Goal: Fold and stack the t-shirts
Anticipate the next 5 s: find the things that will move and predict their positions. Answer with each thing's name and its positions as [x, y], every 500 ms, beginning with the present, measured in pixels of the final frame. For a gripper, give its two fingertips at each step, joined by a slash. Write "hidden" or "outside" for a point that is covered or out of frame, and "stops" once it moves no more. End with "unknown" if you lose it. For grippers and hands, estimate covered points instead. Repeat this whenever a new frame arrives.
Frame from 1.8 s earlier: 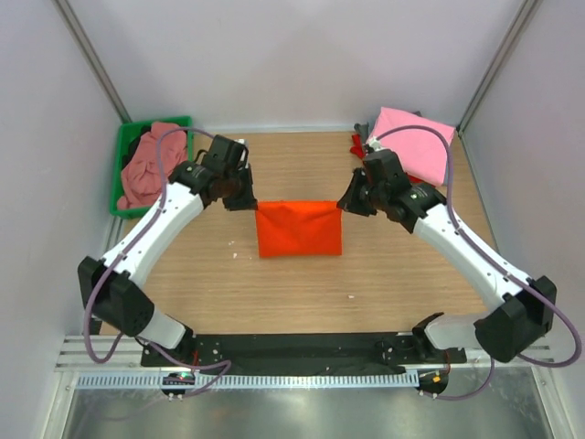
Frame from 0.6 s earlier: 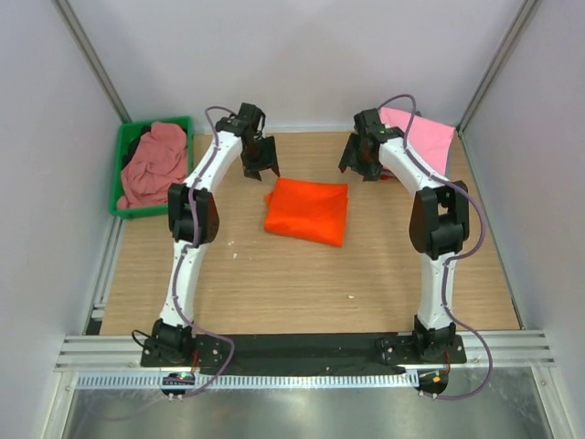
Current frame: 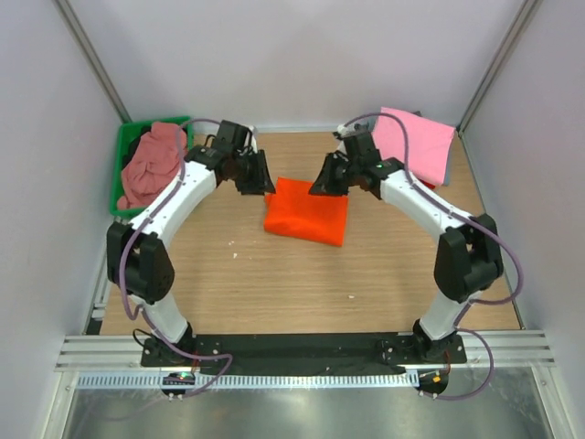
orange folded t-shirt: [307, 211] [309, 215] [310, 217] [311, 217] [313, 217] [307, 216] [303, 217] [300, 217] [298, 219] [326, 181] [351, 161]
robot's left gripper: [266, 193]/[274, 190] [283, 211]/[288, 210] [273, 225]/[282, 223] [278, 207]/[292, 206] [290, 242]/[299, 241] [275, 239]/[287, 236] [263, 224]/[282, 221] [232, 225]/[256, 224] [200, 246]/[231, 244] [192, 250]/[224, 247] [193, 246]/[224, 243]
robot's right gripper: [310, 192]/[311, 193] [308, 231]/[308, 231] [304, 233]/[309, 235] [310, 213]/[325, 215] [338, 247]/[348, 250] [342, 251]/[354, 254] [335, 234]/[361, 241] [329, 205]/[344, 213] [328, 216]/[328, 216] [333, 156]/[334, 157] [363, 113]/[364, 113]

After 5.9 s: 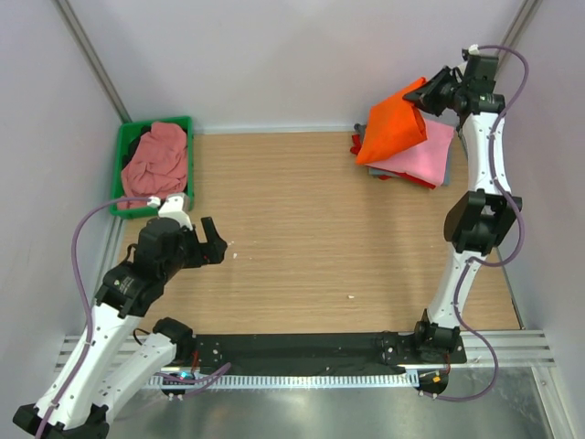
orange folded t-shirt: [393, 125] [392, 114] [401, 120] [411, 125] [414, 131] [414, 135] stops
robot's right gripper: [405, 98]/[405, 98] [406, 72]/[407, 72] [413, 106]/[414, 106] [447, 112]/[447, 112] [443, 128]/[445, 134] [454, 129]/[462, 147] [421, 105]/[432, 120] [403, 126]/[410, 139] [410, 94]/[416, 109] [357, 149]/[372, 153] [346, 235]/[363, 242]

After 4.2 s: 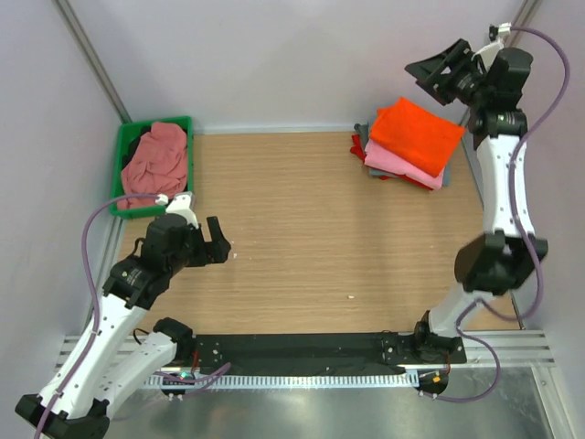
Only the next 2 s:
robot's right gripper: [405, 68]/[416, 81] [334, 237]/[351, 243] [356, 235]/[373, 244] [357, 246]/[374, 255] [355, 246]/[371, 254]

